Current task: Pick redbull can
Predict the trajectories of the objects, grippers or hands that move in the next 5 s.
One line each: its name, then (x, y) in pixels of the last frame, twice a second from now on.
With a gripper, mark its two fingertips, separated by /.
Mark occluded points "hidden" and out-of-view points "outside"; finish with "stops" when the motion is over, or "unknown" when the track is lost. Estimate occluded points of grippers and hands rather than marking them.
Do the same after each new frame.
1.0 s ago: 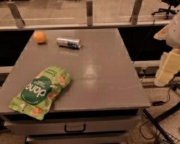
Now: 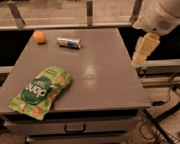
silver and blue Red Bull can: (69, 43) (69, 43) (69, 43) (69, 43) (69, 43) (69, 43) (69, 43) (68, 43) (67, 43) (67, 40) (67, 37)
robot gripper with yellow fingers: (135, 66)/(134, 58) (115, 58)/(115, 50) (97, 54)/(97, 46) (83, 53)/(84, 44) (76, 52)/(76, 43) (71, 53)/(72, 42) (70, 52)/(71, 42) (70, 49)/(70, 42) (69, 47)/(69, 42) (70, 44)/(70, 39) (71, 41)/(71, 36)

